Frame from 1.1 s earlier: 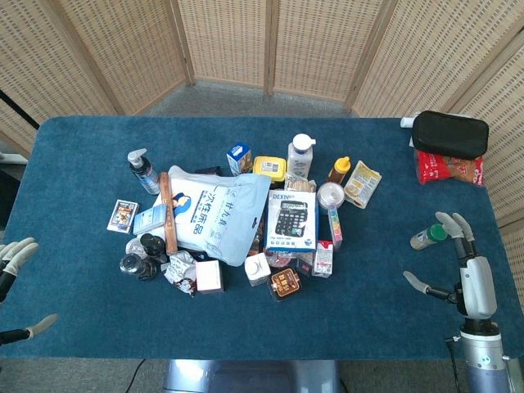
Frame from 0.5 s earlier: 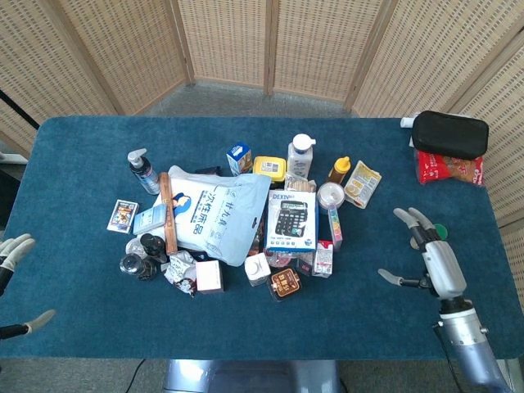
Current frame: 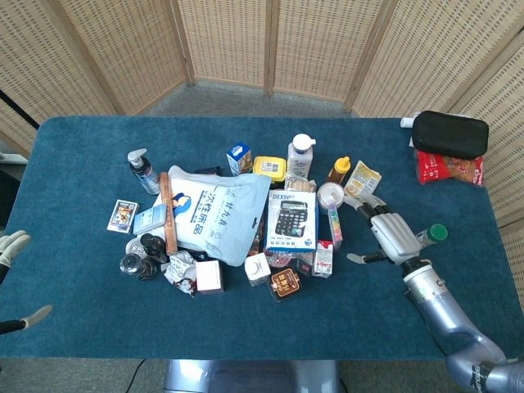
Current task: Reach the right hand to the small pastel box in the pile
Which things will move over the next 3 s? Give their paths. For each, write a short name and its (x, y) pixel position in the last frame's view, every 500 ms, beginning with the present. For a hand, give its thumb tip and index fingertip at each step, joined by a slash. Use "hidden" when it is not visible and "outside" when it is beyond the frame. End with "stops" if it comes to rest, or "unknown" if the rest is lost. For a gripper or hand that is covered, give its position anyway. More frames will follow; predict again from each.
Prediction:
small pastel box: (335, 228) (335, 227) (335, 227) (335, 226) (337, 221) (340, 219) (350, 213)
right robot hand: (347, 255)/(340, 196) (340, 247)/(331, 192) (336, 248)/(325, 194) (334, 246)/(325, 195) (334, 238)/(330, 189) (340, 235)/(339, 207) (352, 232)/(352, 207)

